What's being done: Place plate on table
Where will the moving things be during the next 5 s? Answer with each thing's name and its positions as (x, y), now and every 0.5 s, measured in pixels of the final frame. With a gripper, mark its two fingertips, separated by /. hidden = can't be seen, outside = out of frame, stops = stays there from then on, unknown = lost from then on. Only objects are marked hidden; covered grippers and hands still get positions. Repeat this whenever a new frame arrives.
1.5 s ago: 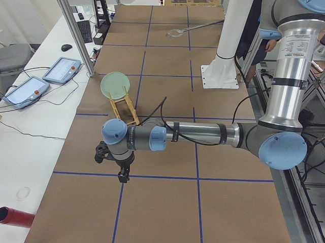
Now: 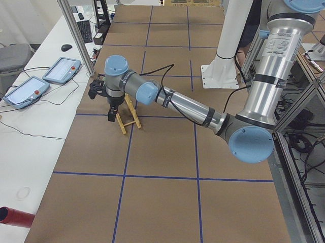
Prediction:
pale green plate: (115, 85) (115, 85) (115, 85) (115, 85) (115, 85) (115, 85) (115, 85) (116, 85) (117, 85) (118, 84) (117, 78)
black robot gripper: (111, 121)/(112, 118) (112, 108)/(113, 105) (113, 94)/(114, 91) (116, 85)/(117, 82) (118, 83)/(119, 80) (118, 82)/(119, 79) (118, 81)/(119, 79) (118, 81)/(119, 79) (119, 80)/(119, 78) (118, 79)/(119, 77) (116, 71)/(117, 69)

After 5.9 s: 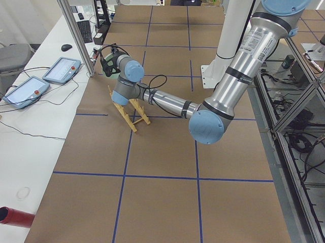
pale green plate: (115, 66) (129, 59) (144, 53) (155, 66) (158, 79) (160, 89) (158, 92) stops
black robot gripper: (113, 58)/(114, 56) (128, 48)/(129, 46) (143, 40)/(143, 38) (156, 55)/(156, 53) (161, 71)/(161, 69) (164, 82)/(165, 80) (162, 82)/(163, 79) (155, 79)/(156, 77) (139, 73)/(140, 71) (126, 90)/(127, 88) (116, 133)/(119, 132)

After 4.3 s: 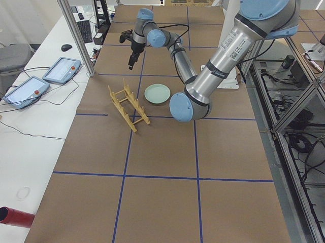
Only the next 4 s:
black robot gripper: (130, 70)/(131, 67) (121, 113)/(123, 111) (113, 155)/(117, 154) (124, 177)/(127, 175) (131, 189)/(133, 186) (132, 189)/(133, 186) stops

